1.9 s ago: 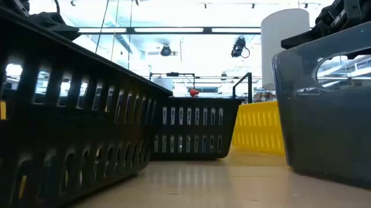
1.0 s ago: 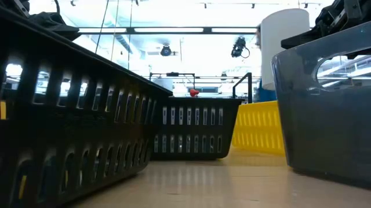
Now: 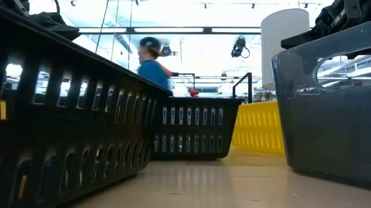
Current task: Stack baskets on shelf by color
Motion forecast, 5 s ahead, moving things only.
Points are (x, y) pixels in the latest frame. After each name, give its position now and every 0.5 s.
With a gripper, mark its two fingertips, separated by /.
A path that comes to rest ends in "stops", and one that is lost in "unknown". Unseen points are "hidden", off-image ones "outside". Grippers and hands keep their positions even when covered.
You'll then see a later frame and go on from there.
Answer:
yellow slotted basket: (271, 127) (271, 127) (271, 127) (271, 127) (271, 127) (271, 127) (271, 127) (272, 127) (268, 116) (258, 98) (246, 88)
translucent gray bin: (351, 106) (351, 106) (351, 106) (351, 106) (351, 106) (351, 106) (351, 106) (355, 107) (359, 107) stops
robot's right gripper: (279, 45)/(279, 45) (277, 41)/(277, 42) (282, 15)/(282, 16) (259, 44)/(259, 44) (256, 64)/(257, 65) (247, 82)/(248, 85) (242, 103)/(238, 104) (246, 121)/(240, 121) (248, 123)/(247, 122) (229, 70)/(229, 70) (237, 70)/(237, 70)

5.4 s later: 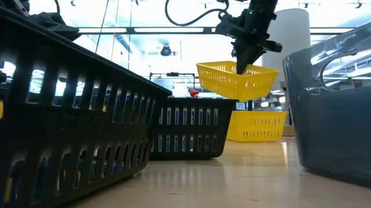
yellow slotted basket: (237, 80) (243, 87) (248, 93) (254, 99) (256, 109) (257, 116) (256, 120) stops
robot's right gripper: (239, 75)/(239, 75) (245, 80)/(245, 80) (250, 88)/(251, 88) (258, 97)/(259, 97) (255, 98)/(257, 99) (254, 94)/(262, 97) (215, 56)/(222, 65) (158, 17)/(165, 31) outside outside/(132, 8) (112, 64)/(120, 70)

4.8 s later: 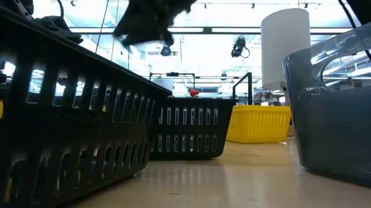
translucent gray bin: hidden hidden hidden hidden hidden (148, 68) (164, 45) (201, 31) (237, 32) (272, 36) (313, 44)
robot's right gripper: (115, 36)/(123, 45) (110, 78)/(119, 81) (128, 100)/(134, 101) (141, 107)/(144, 108) (149, 111)/(149, 111) (152, 77)/(152, 77) (158, 13)/(158, 13) (203, 13)/(204, 13) (206, 10)/(206, 10) (243, 3)/(243, 3) (306, 30)/(306, 30)

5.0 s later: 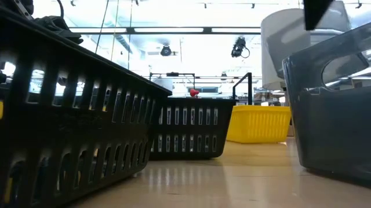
translucent gray bin: (316, 44) (329, 60) (341, 76) (344, 100) (345, 111) stops
robot's right gripper: (309, 31)/(309, 31) (333, 45)/(333, 46) (354, 42)/(354, 42) (359, 67)/(359, 67) outside/(370, 79) (360, 37)/(369, 48) outside outside outside outside outside

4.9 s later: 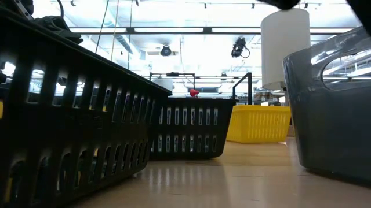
translucent gray bin: (359, 107) (366, 106) (361, 87) (343, 35) (327, 21) (325, 17) (333, 26) (342, 50) (346, 75) (343, 92) (341, 95)
robot's right gripper: outside outside outside outside outside outside outside (350, 33)/(350, 33) (360, 55)/(360, 55) (351, 70)/(349, 70) (342, 68)/(339, 72)

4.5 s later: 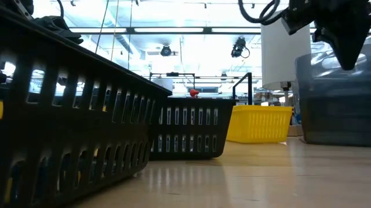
yellow slotted basket: (256, 122) (256, 122) (256, 122) (256, 122) (243, 123) (238, 123) stops
yellow slotted basket: (256, 126) (256, 126) (256, 126) (256, 126) (243, 126) (238, 126) stops
translucent gray bin: (343, 92) (341, 95) (340, 98) (339, 101) (268, 56) (224, 50) (214, 74) (219, 97) (225, 100) stops
translucent gray bin: (342, 112) (341, 111) (340, 109) (339, 108) (267, 62) (223, 56) (214, 79) (219, 101) (225, 104) stops
translucent gray bin: (342, 117) (341, 115) (340, 114) (339, 113) (266, 67) (222, 60) (213, 82) (219, 104) (225, 108) stops
robot's right gripper: (351, 70)/(349, 70) (342, 68)/(339, 72) (350, 114)/(346, 114) (350, 111)/(350, 112) (282, 18)/(282, 19) (218, 42)/(218, 42) (212, 75)/(212, 75) (223, 98)/(222, 98) (228, 98)/(228, 98) (206, 65)/(206, 67) (139, 15)/(143, 26)

